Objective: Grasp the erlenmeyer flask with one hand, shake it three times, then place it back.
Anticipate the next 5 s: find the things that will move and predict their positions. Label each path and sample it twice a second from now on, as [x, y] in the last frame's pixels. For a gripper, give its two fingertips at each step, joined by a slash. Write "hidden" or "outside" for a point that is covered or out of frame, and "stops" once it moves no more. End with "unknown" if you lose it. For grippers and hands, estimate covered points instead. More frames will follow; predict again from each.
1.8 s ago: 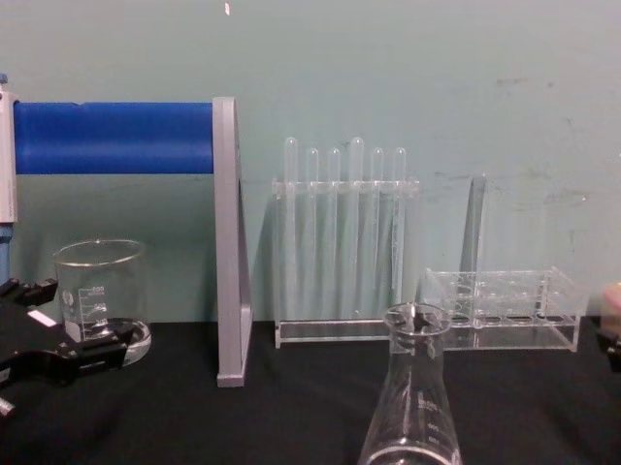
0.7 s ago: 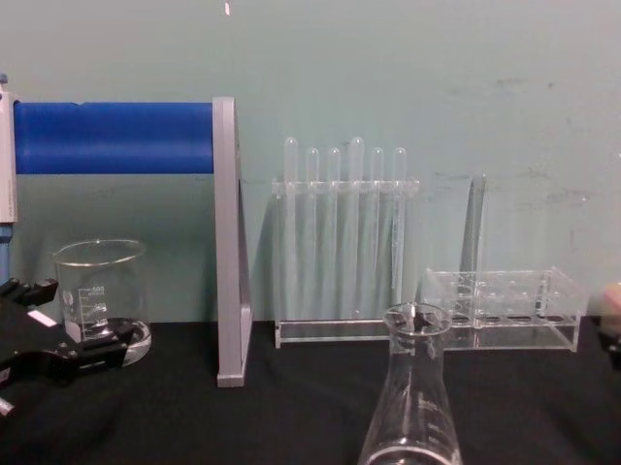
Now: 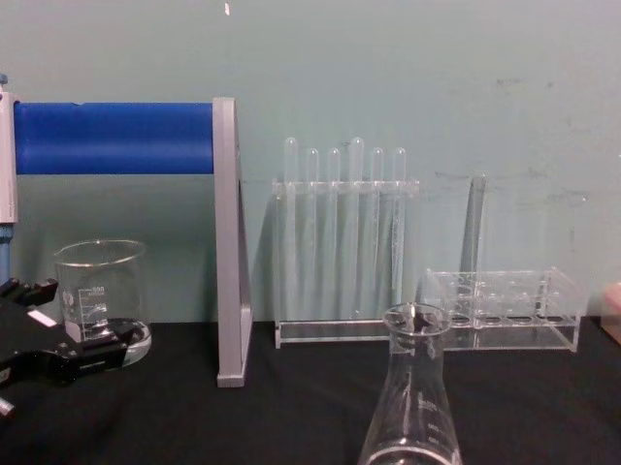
robot's right gripper: outside outside outside [602, 397]/outside [525, 398]/[565, 340] [452, 386]/[496, 336] [408, 375]/[455, 329] [385, 372]/[433, 327] stops

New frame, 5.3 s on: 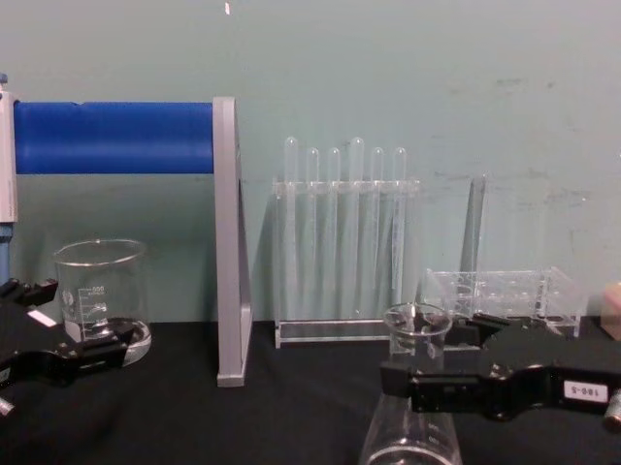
glass erlenmeyer flask: [411, 411] [411, 411] [413, 410] [414, 375] [414, 316] [506, 262] [538, 259] [411, 284] [359, 300] [455, 284] [551, 268]
robot's right gripper: [384, 371]/[433, 325] [391, 362]/[424, 332] [397, 357]/[419, 336] [394, 348]/[416, 329] [411, 239]/[439, 231] [505, 185]/[538, 179] [544, 182]/[579, 177] [400, 202]/[432, 192] [300, 224]/[331, 211] [451, 193]/[483, 185] [605, 187]/outside

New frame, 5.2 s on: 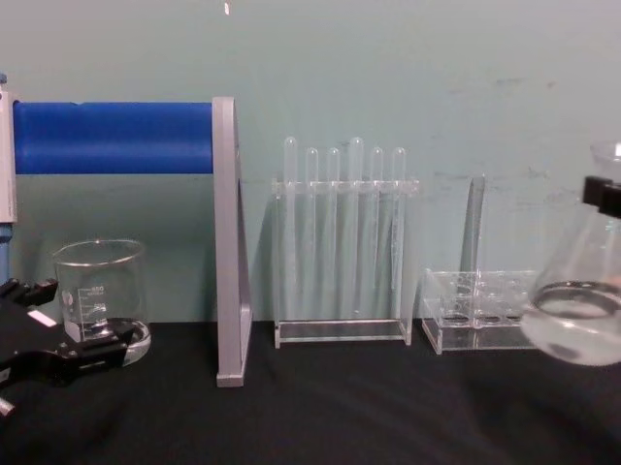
glass erlenmeyer flask: [590, 262] [521, 269] [451, 276] [437, 279] [506, 274] [520, 275] [384, 285] [394, 278] [556, 268] [587, 269] [483, 284]
robot's right gripper: [594, 187]/outside [419, 207]/[451, 198] [329, 216]/[361, 203] [482, 195]/[516, 186] outside [527, 195]/[561, 187] [332, 216]/[363, 203] [384, 195]/[415, 185] [587, 186]/outside outside [465, 210]/[498, 200]

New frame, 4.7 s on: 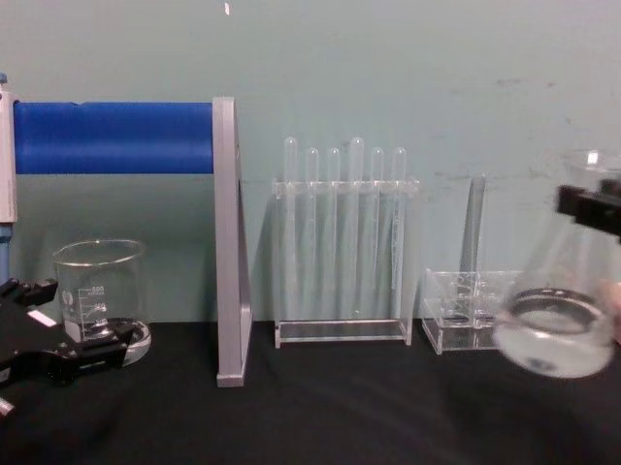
glass erlenmeyer flask: [564, 272] [429, 292] [414, 290] [410, 325] [405, 361] [401, 382] [398, 394] [394, 406] [396, 409] stops
robot's right gripper: [567, 196]/[602, 189] [423, 214]/[454, 203] [408, 212]/[439, 201] [400, 236]/[429, 224] [395, 295]/[422, 278] [385, 325]/[410, 305] [381, 342]/[406, 321] [378, 345]/[403, 325] [378, 354]/[403, 333] stops

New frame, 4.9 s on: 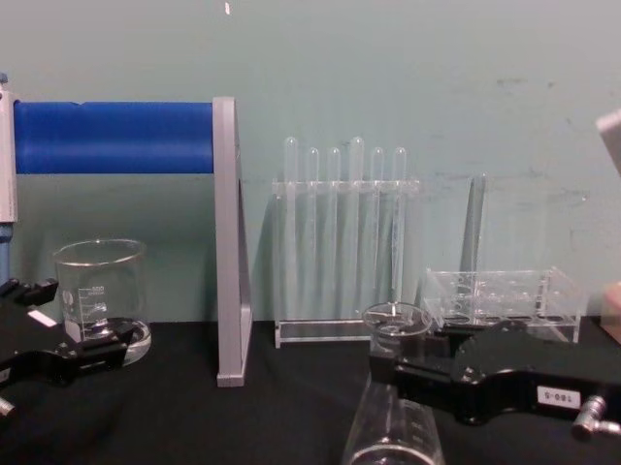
robot's right gripper: [376, 358]/[401, 337] [377, 357]/[402, 336] [366, 366]/[411, 328] [362, 372]/[417, 325] [363, 376]/[418, 328] [402, 406]/[454, 352] [509, 390]/[565, 342] [562, 269]/outside [549, 323]/outside [541, 357]/[615, 335] [541, 356]/[615, 333]

